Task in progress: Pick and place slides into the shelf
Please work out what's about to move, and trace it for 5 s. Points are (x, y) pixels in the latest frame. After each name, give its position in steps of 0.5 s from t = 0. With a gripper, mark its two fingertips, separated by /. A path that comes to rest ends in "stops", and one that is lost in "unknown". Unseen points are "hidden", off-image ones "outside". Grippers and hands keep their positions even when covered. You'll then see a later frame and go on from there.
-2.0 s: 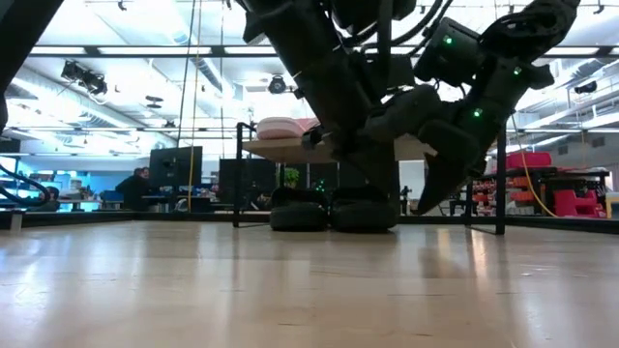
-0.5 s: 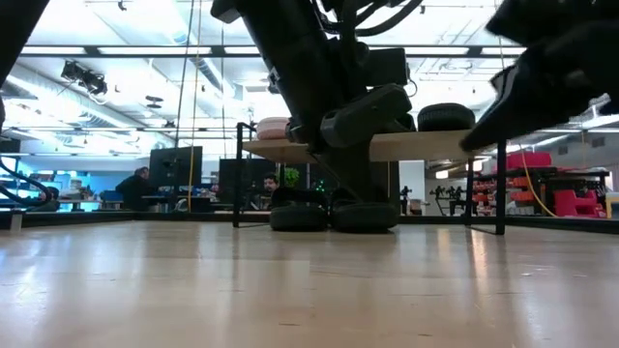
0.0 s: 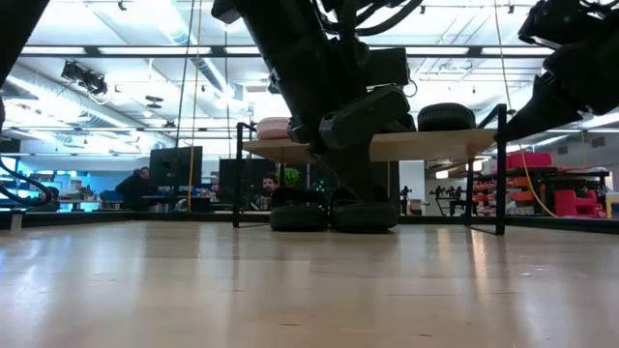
pink slide: (280, 129) (285, 129) (289, 129) (294, 130) (297, 130) stops
black slide: (446, 118) (446, 121) (446, 125) (446, 128) stops
robot's left gripper: (370, 197)/(371, 197) (371, 196)/(372, 197) (371, 197)/(372, 197) (371, 197)/(371, 197) (372, 196)/(374, 196) (353, 157)/(354, 157) outside outside outside outside outside
robot's right gripper: (495, 139)/(495, 139) (487, 132)/(487, 132) (486, 132)/(486, 132) (488, 131)/(488, 131) (479, 128)/(479, 128) (489, 101)/(489, 101) outside outside outside outside outside

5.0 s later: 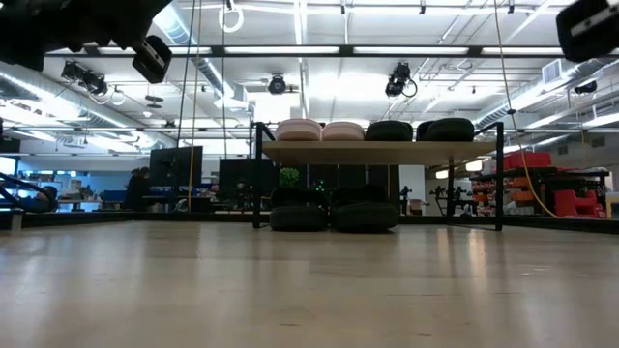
robot's left gripper: outside outside outside outside outside outside (177, 42)/(175, 38) (176, 44)/(174, 41) (179, 71)/(177, 67) (178, 67)/(176, 63) (173, 55)/(172, 52)

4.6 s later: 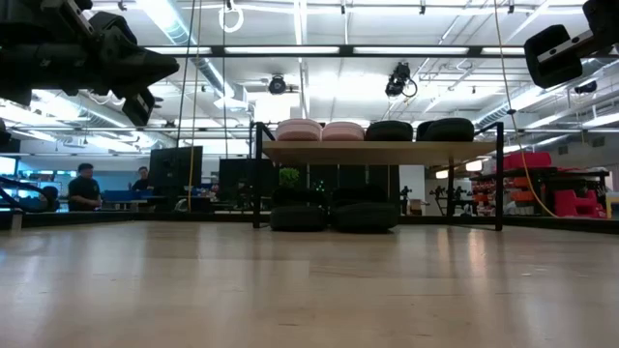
robot's left gripper: (178, 67)/(176, 63) (171, 50)/(169, 47) (158, 31)/(155, 26) (143, 8)/(139, 2) outside stops

